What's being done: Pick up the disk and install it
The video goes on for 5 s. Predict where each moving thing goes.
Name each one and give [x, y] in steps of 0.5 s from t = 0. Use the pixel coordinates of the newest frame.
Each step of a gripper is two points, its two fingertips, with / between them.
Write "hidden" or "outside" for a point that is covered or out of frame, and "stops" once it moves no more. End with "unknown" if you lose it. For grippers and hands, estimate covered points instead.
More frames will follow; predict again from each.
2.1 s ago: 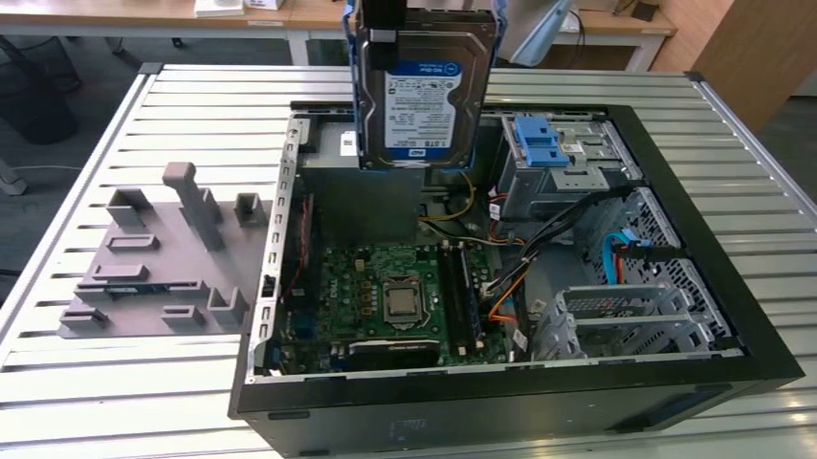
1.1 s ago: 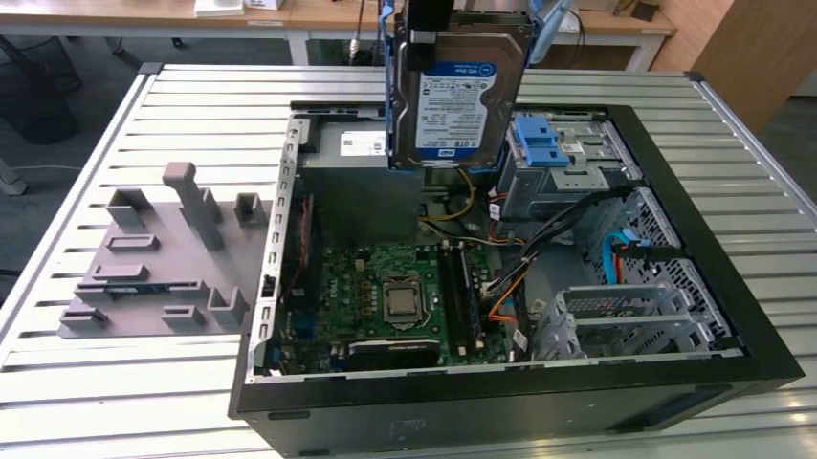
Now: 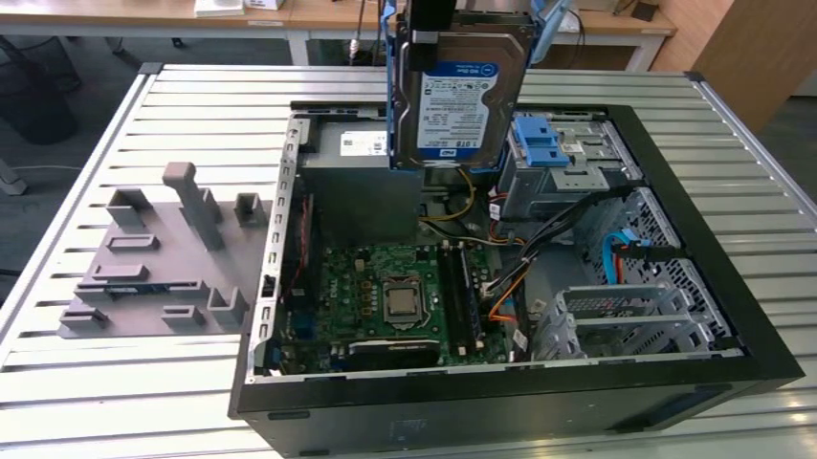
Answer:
hard disk in blue caddy: [458, 88] [458, 88] [458, 88] [459, 92] [461, 98] [462, 102] stops
gripper: [416, 51]/[418, 70] [416, 51]/[419, 70] [417, 51]/[419, 70] [417, 53]/[419, 71] [418, 59]/[420, 78] [419, 65]/[421, 85] stops

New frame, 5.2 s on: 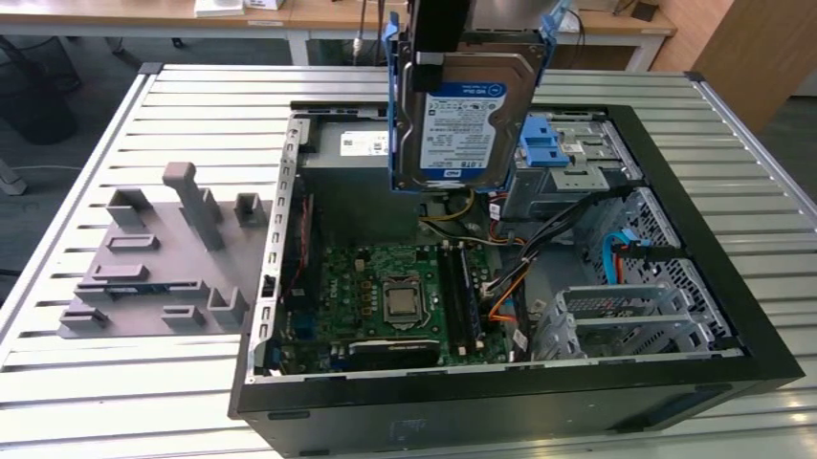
hard disk in blue caddy: [465, 110] [468, 127] [472, 144] [484, 147] [496, 150] [506, 153] [511, 159] [512, 164] [516, 166] [520, 166] [529, 176]
gripper: [420, 71]/[422, 92] [422, 86]/[425, 108] [425, 102]/[427, 126] [435, 104]/[438, 128] [455, 105]/[459, 129] [458, 107]/[463, 131] [460, 115]/[465, 141] [462, 121]/[467, 147] [462, 122]/[467, 148] [469, 122]/[474, 148] [484, 125]/[491, 152]

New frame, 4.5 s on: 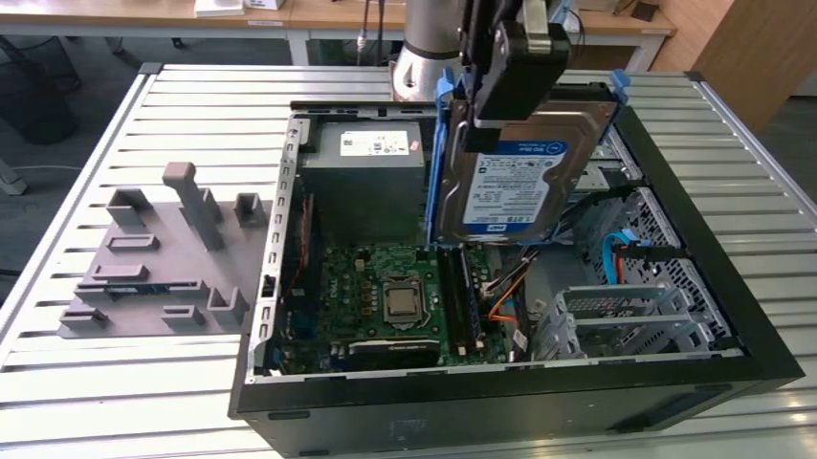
hard disk in blue caddy: [520, 166] [529, 176] [539, 187] [550, 192] [559, 193] [560, 193] [562, 196] [564, 200] [572, 201] [578, 202] [582, 204]
gripper: [469, 122]/[474, 148] [484, 125]/[491, 152] [488, 141]/[495, 169] [498, 148]/[505, 176] [507, 149]/[515, 177] [508, 148]/[516, 177] [509, 151]/[517, 180] [511, 156]/[519, 185] [518, 157]/[527, 186] [526, 157]/[535, 187] [527, 160]/[536, 189]

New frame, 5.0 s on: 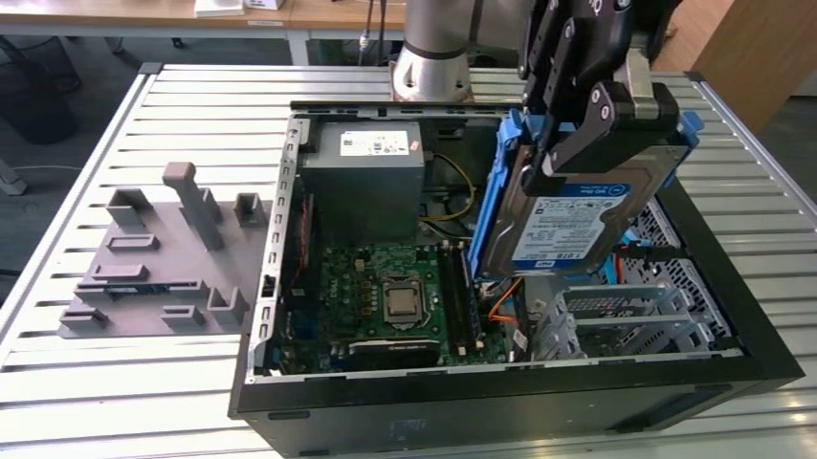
hard disk in blue caddy: [582, 204] [585, 209] [588, 214] [593, 218] [597, 221] [604, 222] [607, 224] [609, 226] [610, 228] [616, 232] [626, 235]
gripper: [527, 160]/[536, 189] [528, 162]/[537, 192] [532, 170]/[542, 201] [538, 174]/[548, 206] [542, 176]/[552, 208] [550, 177]/[561, 209] [552, 178]/[563, 210] [552, 180]/[563, 212] [554, 183]/[564, 215] [560, 187]/[572, 220] [571, 191]/[582, 224]

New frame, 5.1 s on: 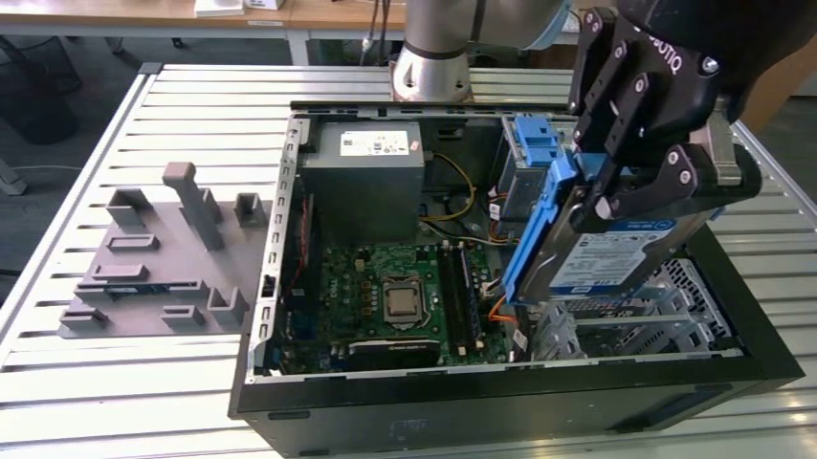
hard disk in blue caddy: [628, 236] [646, 238] [661, 240] [675, 240] [687, 240] [690, 241] [695, 242] stops
gripper: [574, 192]/[586, 224] [588, 197]/[602, 230] [611, 198]/[626, 230] [629, 198]/[644, 230] [639, 198]/[655, 229] [643, 199]/[659, 231] [647, 202]/[663, 233] [654, 204]/[671, 235] stops

